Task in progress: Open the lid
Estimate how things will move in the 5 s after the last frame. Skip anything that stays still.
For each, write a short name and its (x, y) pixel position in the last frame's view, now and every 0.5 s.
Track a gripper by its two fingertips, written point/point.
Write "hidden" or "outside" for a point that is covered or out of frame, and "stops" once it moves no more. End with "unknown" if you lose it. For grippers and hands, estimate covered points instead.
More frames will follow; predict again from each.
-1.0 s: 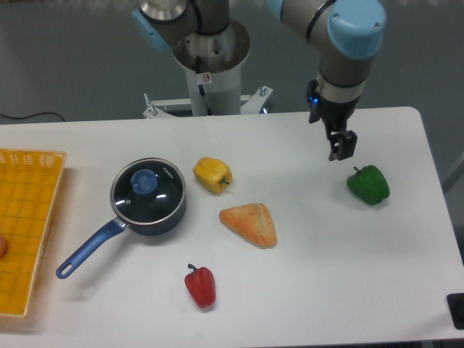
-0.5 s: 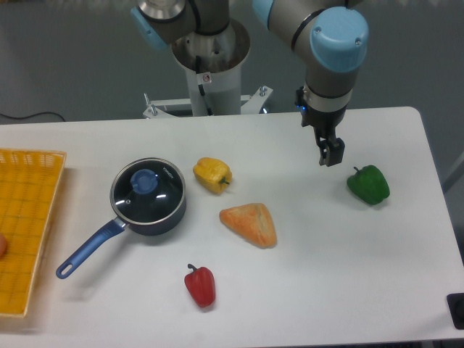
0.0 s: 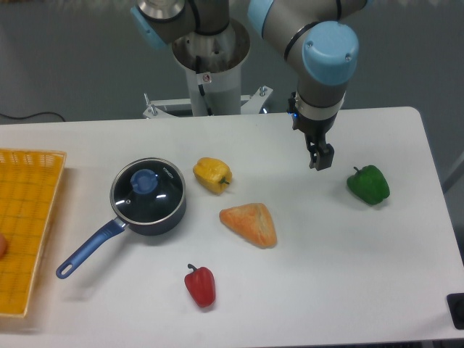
gripper: (312, 165)/(296, 130) (300, 171)/(279, 139) (269, 184)/(238, 159) (235, 188)/(200, 169) (195, 199)/(174, 167) (157, 211)/(140, 179) (150, 206)/(135, 173) (149, 202)/(136, 170) (152, 199)/(139, 167) (151, 196)/(142, 174) (151, 195)/(143, 174)

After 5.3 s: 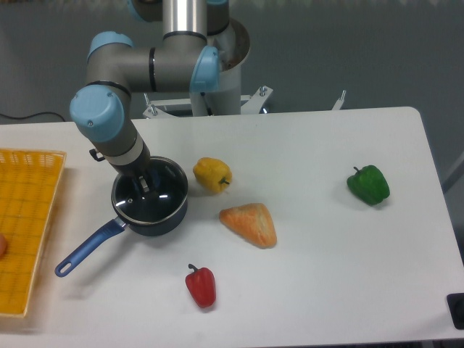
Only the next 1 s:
glass pot lid with blue knob: (150, 190) (165, 196) (177, 199)
gripper: (152, 191)/(144, 171) (165, 198)/(155, 178) (186, 201)/(175, 181)

